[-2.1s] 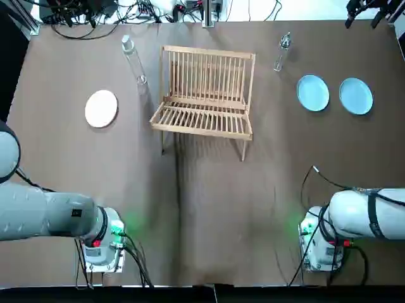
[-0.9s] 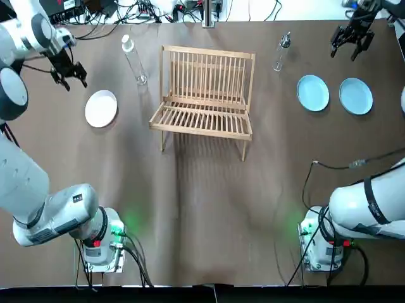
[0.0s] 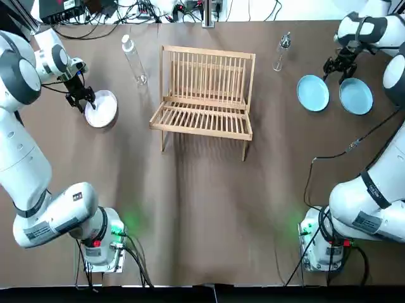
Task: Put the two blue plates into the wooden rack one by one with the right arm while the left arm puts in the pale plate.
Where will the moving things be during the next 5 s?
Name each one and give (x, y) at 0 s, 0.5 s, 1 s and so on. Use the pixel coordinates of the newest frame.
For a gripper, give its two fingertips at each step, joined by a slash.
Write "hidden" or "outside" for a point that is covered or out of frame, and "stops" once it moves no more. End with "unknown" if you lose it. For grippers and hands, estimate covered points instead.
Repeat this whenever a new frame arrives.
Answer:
pale pink plate: (101, 109) (101, 109) (102, 108) (96, 99) (108, 98) (138, 103) (160, 107) (169, 109) (175, 109) stops
blue plate: (313, 93) (313, 93) (313, 93) (310, 97) (316, 96) (313, 95) (294, 96) (268, 100) (246, 105) (233, 107) (232, 108)
left gripper: (82, 113)/(95, 109) (85, 113)/(92, 112) (87, 112)/(89, 111) (79, 104)/(81, 103) (88, 101)/(90, 100) (115, 105)/(118, 103) (138, 108)/(141, 107) (149, 110)/(150, 108) (153, 111)/(157, 108) (148, 108)/(159, 103) (123, 88)/(143, 84)
right gripper: (323, 80)/(340, 84) (325, 94)/(334, 96) (323, 99)/(328, 100) (324, 99)/(327, 100) (331, 95)/(333, 95) (330, 92)/(333, 92) (315, 94)/(317, 94) (289, 99)/(291, 101) (265, 107)/(267, 108) (251, 110)/(253, 111) (248, 109)/(250, 111)

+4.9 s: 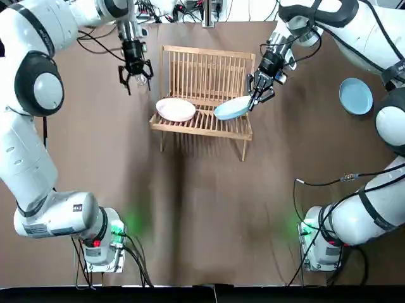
blue plate: (356, 96) (356, 96) (356, 96) (356, 96) (356, 96) (356, 96) (356, 96) (356, 96) (355, 97) (348, 100) (352, 94)
left gripper: (130, 95)/(150, 91) (105, 69)/(125, 66) (92, 51)/(113, 49) (85, 39)/(107, 38) (79, 33)/(102, 33) (73, 29)/(97, 29) (70, 27)/(94, 27) stops
right gripper: (248, 109)/(251, 110) (246, 109)/(249, 112) (242, 114)/(248, 119) (265, 94)/(276, 99) (303, 88)/(315, 92) (344, 87)/(356, 89) (365, 92)/(376, 93) (366, 100)/(372, 101) (366, 103)/(370, 104) (363, 101)/(365, 102) (370, 92)/(372, 92)

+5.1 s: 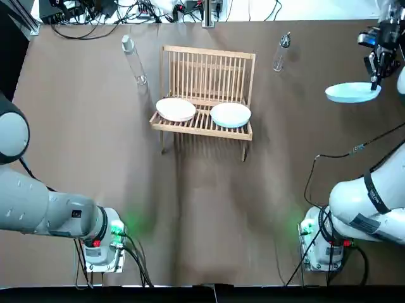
blue plate: (353, 92) (312, 92) (271, 91) (243, 98) (232, 109) (231, 112) (234, 111) stops
right gripper: (372, 90)/(375, 90) (332, 89)/(335, 89) (292, 89)/(294, 89) (263, 97)/(265, 98) (251, 111)/(253, 112) (248, 116)/(250, 117) (247, 115)/(250, 116) (245, 113)/(248, 115) (243, 104)/(248, 106) (261, 83)/(270, 87) (292, 54)/(308, 60)

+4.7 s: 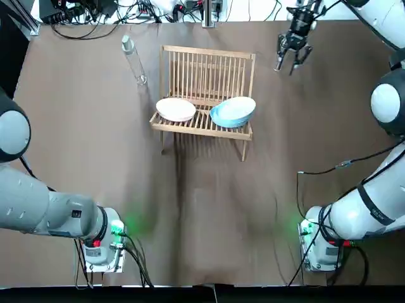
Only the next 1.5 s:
right gripper: (278, 70)/(290, 75) (305, 40)/(323, 47) (312, 35)/(334, 44) (315, 29)/(338, 39)

